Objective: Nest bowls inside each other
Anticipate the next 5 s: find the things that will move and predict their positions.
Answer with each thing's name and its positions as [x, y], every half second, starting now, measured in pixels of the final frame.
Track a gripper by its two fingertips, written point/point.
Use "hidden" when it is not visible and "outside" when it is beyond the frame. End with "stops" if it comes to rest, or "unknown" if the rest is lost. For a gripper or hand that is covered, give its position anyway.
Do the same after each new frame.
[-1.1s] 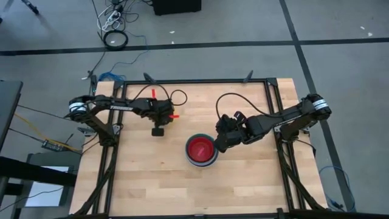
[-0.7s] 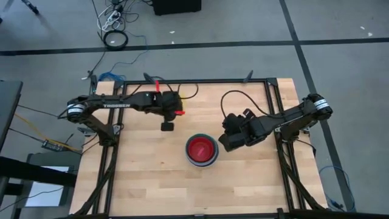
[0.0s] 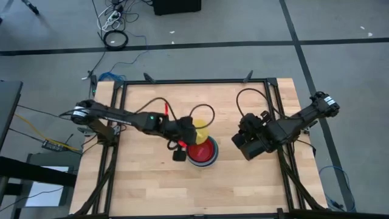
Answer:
yellow bowl: [196, 131] [200, 144] [200, 147] [200, 147] [200, 147] [201, 148] [202, 140] [204, 132] stops
red bowl: [201, 149] [201, 149] [200, 147] [200, 148] [200, 148] [201, 149] [202, 141] [204, 134] stops
teal bowl: [202, 149] [201, 148] [201, 147] [201, 148] [201, 148] [201, 148] [202, 141] [204, 134] stops
gray-blue bowl: [202, 151] [201, 150] [200, 148] [200, 149] [200, 149] [200, 150] [202, 143] [203, 136] stops
robot's left gripper: [195, 143]/[195, 143] [199, 153]/[199, 154] [200, 154]/[199, 157] [202, 151]/[202, 159] [199, 148]/[199, 157] [189, 169]/[186, 178] [197, 161]/[195, 169] [198, 143]/[198, 151] [202, 144]/[201, 152] [194, 118]/[192, 130] [185, 71]/[186, 84]
robot's right gripper: [239, 126]/[245, 121] [239, 126]/[245, 121] [239, 126]/[245, 122] [239, 127]/[245, 122] [237, 132]/[243, 128] [235, 144]/[240, 140] [235, 144]/[240, 139] [235, 143]/[240, 139] [234, 140]/[238, 135] [215, 127]/[220, 120] [219, 86]/[220, 74]

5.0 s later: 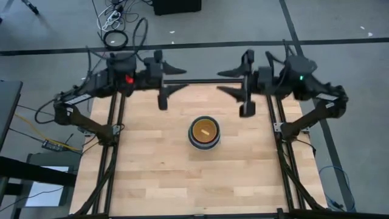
robot's left gripper: [186, 72]/[188, 85] [162, 73]/[163, 85] [150, 97]/[150, 108] [150, 112]/[149, 121] [154, 120]/[154, 129] stops
robot's right gripper: [218, 88]/[218, 76] [239, 88]/[238, 78] [237, 107]/[236, 98] [241, 122]/[239, 114] [238, 132]/[238, 125] [235, 130]/[236, 123] stops

